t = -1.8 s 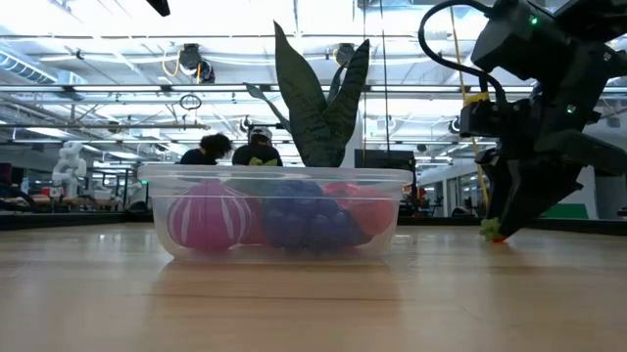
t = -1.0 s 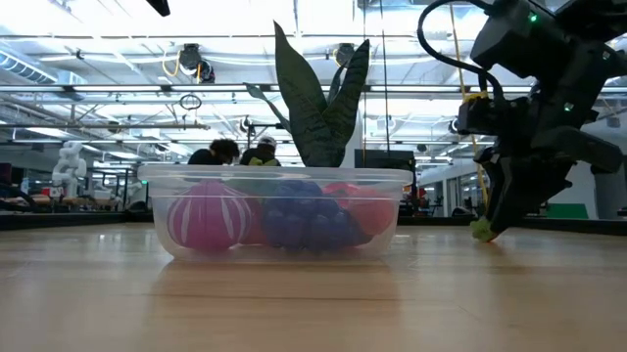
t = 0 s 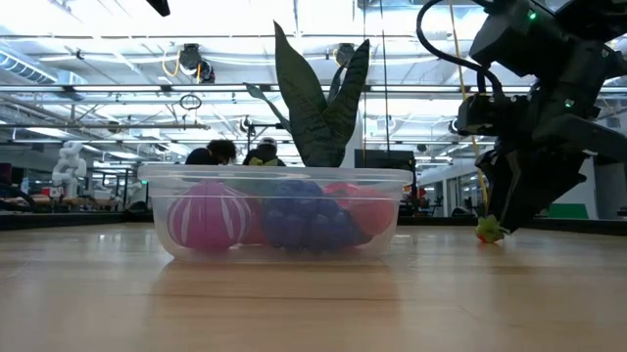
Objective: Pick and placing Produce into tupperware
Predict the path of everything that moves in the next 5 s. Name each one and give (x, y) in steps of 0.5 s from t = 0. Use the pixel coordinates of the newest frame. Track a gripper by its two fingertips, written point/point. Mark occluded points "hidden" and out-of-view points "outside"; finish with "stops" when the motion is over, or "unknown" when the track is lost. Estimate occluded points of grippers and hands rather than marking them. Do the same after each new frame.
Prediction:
red toy strawberry: (489, 230) (484, 230) (480, 230) (479, 230) (477, 229) (480, 221) (471, 190) (442, 128) (396, 48) (333, 70) (321, 150)
robot's right gripper: (502, 230)/(490, 229) (491, 229)/(481, 228) (485, 241)/(473, 238) (491, 251)/(479, 248) (492, 251)/(483, 248) (489, 248)/(483, 247) (480, 220)/(475, 221) (442, 145)/(435, 154) (420, 13)/(407, 35) (324, 53)/(315, 71) (318, 158)/(312, 165)

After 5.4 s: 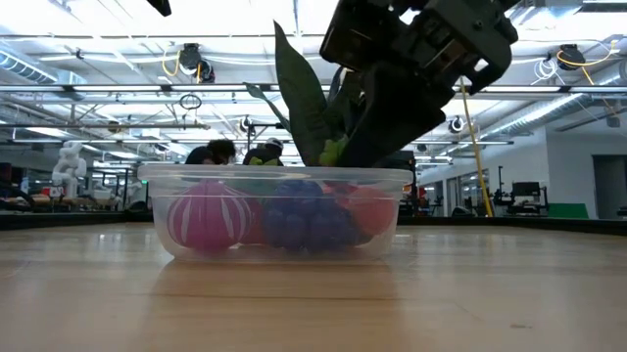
red toy strawberry: (337, 166) (344, 169) (344, 186) (344, 202) stops
robot's left gripper: (166, 15)/(157, 7) (166, 15)/(157, 7) (166, 15)/(157, 7) (166, 17)/(156, 11) (147, 2)/outside (110, 13)/(104, 4) (124, 49)/(124, 41) (125, 50)/(121, 39) (133, 73)/(127, 63) (154, 93)/(148, 85) (156, 82)/(148, 72)
robot's right gripper: (335, 176)/(329, 182) (345, 180)/(338, 186) (342, 172)/(330, 184) (347, 87)/(329, 109) (446, 49)/(430, 62) (500, 97)/(491, 100) (510, 104)/(502, 115) (516, 72)/(502, 84) (496, 94)/(490, 100) (487, 115)/(485, 118) (485, 93)/(482, 98)

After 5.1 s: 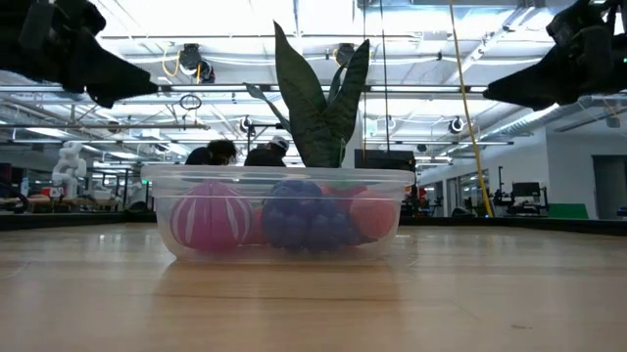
robot's left gripper: (157, 87)/(149, 77) (165, 100)/(155, 89) (165, 102)/(153, 92) (169, 115)/(159, 102) (168, 117)/(160, 108) stops
robot's right gripper: (487, 92)/(483, 98) (483, 102)/(478, 109) (482, 128)/(475, 135) (479, 130)/(473, 136) stops

